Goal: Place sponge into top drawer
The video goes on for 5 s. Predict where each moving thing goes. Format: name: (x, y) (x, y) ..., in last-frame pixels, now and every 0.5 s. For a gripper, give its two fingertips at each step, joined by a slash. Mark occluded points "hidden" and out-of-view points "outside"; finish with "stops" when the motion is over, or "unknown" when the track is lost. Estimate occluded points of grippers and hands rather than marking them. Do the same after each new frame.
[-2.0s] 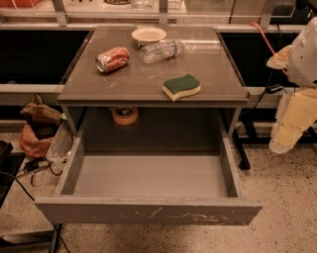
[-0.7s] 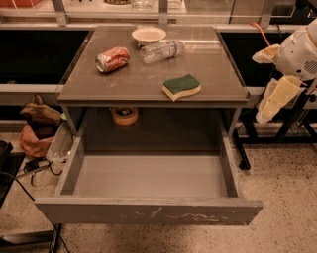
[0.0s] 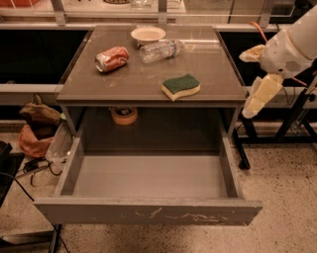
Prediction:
robot gripper with yellow fingers: (240, 57)/(247, 116) (224, 60)/(233, 112) (212, 61)/(222, 108) (199, 56)/(212, 102) (189, 56)/(204, 100) (185, 58)/(200, 101) (182, 61)/(197, 103) (180, 66)/(194, 102) (181, 76)/(189, 97) (183, 75)/(189, 95) (188, 71)/(193, 91)

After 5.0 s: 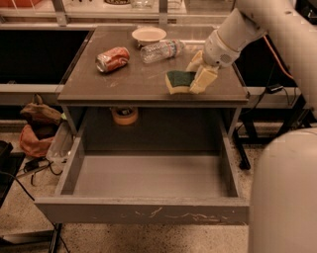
green and yellow sponge: (184, 82) (183, 88) (182, 94) (178, 109) (172, 133) (167, 146) (162, 151) (155, 158) (153, 160) (152, 162) (151, 163)
robot gripper with yellow fingers: (188, 71)/(193, 91) (187, 76)/(192, 98) (186, 82)/(191, 105) (183, 97)/(187, 120) (177, 120)/(182, 145) (171, 133)/(178, 156) (166, 138)/(172, 161) (158, 146)/(163, 169) (157, 148)/(160, 171) (155, 150)/(157, 172) (154, 151)/(157, 173)

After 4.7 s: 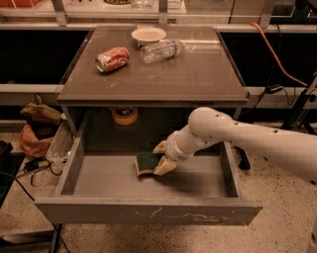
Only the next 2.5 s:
robot gripper with yellow fingers: (154, 151)/(157, 173) (154, 151)/(157, 173) (156, 143)/(159, 180) (158, 135)/(162, 187) (174, 129)/(175, 185) (190, 122)/(187, 182)

